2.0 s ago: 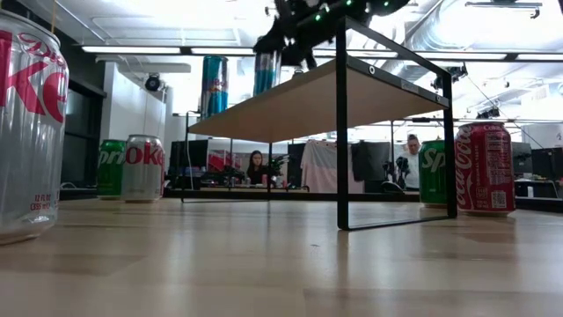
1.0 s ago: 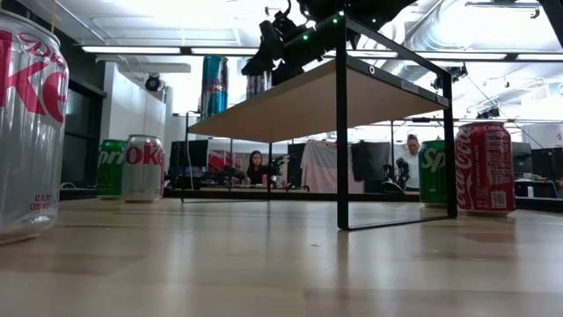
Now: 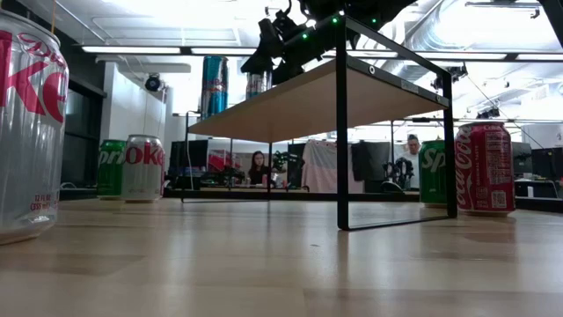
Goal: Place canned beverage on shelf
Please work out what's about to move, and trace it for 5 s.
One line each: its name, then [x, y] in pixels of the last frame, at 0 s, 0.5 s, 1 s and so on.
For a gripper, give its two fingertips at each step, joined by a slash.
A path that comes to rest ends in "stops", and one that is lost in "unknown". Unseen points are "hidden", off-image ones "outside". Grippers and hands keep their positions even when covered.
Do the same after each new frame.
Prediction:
blue and silver Red Bull can: [259, 92] [259, 92] [259, 92] [259, 92] [259, 92] [259, 92] [259, 92] [257, 92] [248, 93] [244, 93] [242, 93]
robot's right gripper: [244, 68]/[258, 81] [244, 68]/[257, 81] [242, 66]/[259, 82] [258, 36]/[273, 54] [286, 26]/[299, 46] [303, 55]/[313, 66] [291, 83]/[292, 83] [276, 91]/[276, 91] [262, 90]/[262, 90] stops

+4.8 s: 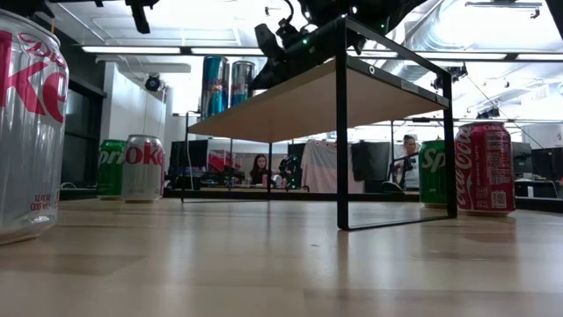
robot's right gripper: [253, 85]/[253, 85] [261, 95]/[261, 95] [256, 95]/[256, 95] [276, 89]/[276, 89] [303, 5]/[303, 5] outside outside outside outside outside outside

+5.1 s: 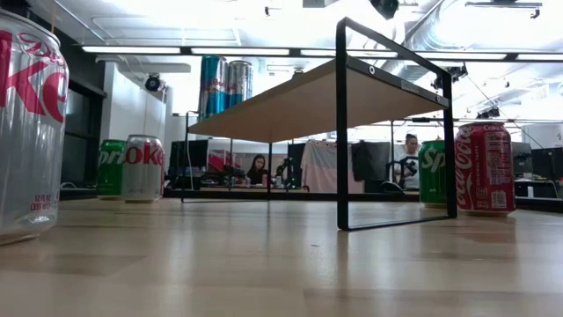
blue and silver Red Bull can: hidden hidden hidden hidden hidden hidden hidden [274, 0] [286, 0] [294, 0] [305, 0]
robot's right gripper: outside outside outside outside outside outside outside outside outside outside/[251, 2] outside

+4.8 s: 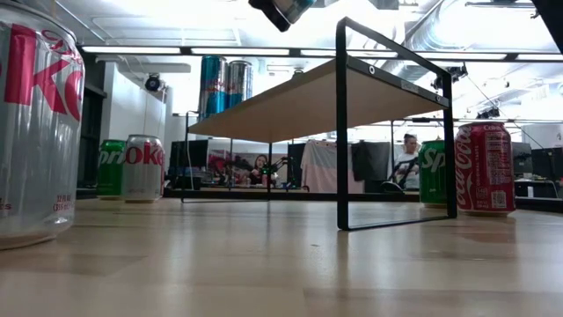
blue and silver Red Bull can: [297, 0] [317, 0] [340, 3] [391, 26] [347, 0] [324, 0] [304, 1] [284, 1] [270, 9] [284, 41] [288, 65]
robot's left gripper: outside outside outside outside outside outside outside outside outside [302, 14]/[306, 7] [289, 42]/[295, 36]
robot's right gripper: outside outside/[268, 2] [340, 3]/[328, 30] [390, 28]/[380, 56] outside outside outside outside outside outside outside

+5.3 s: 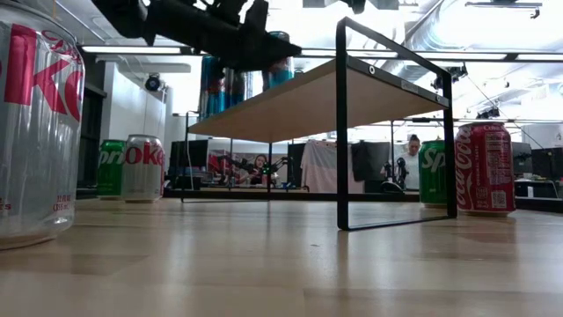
blue and silver Red Bull can: [278, 72] [274, 74] [274, 74] [274, 74] [274, 74] [274, 75] [271, 83] [273, 92] [270, 93] [267, 94] [264, 95]
robot's left gripper: [282, 55]/[287, 50] [277, 61]/[289, 54] [276, 22]/[289, 9] outside outside outside stops
robot's right gripper: outside outside outside outside/[311, 18] [284, 77]/[285, 78] [274, 71]/[274, 71] [267, 83]/[267, 83] [273, 85]/[273, 85] [292, 102]/[292, 102] [278, 108]/[278, 108] [268, 102]/[268, 102]

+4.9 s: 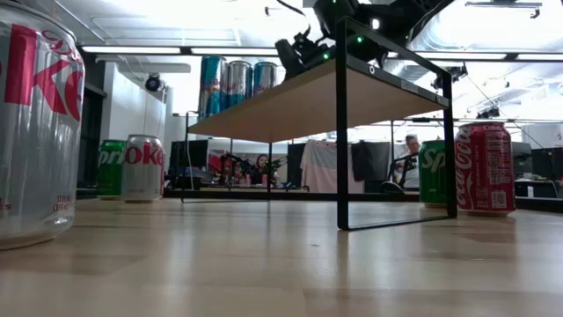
robot's right gripper: [269, 102]/[269, 102] [267, 103]/[267, 103] [264, 103]/[264, 103] [278, 103]/[278, 103] [270, 99]/[270, 99] [326, 62]/[326, 62] outside [352, 4]/[352, 4] outside outside [410, 9]/[416, 33]

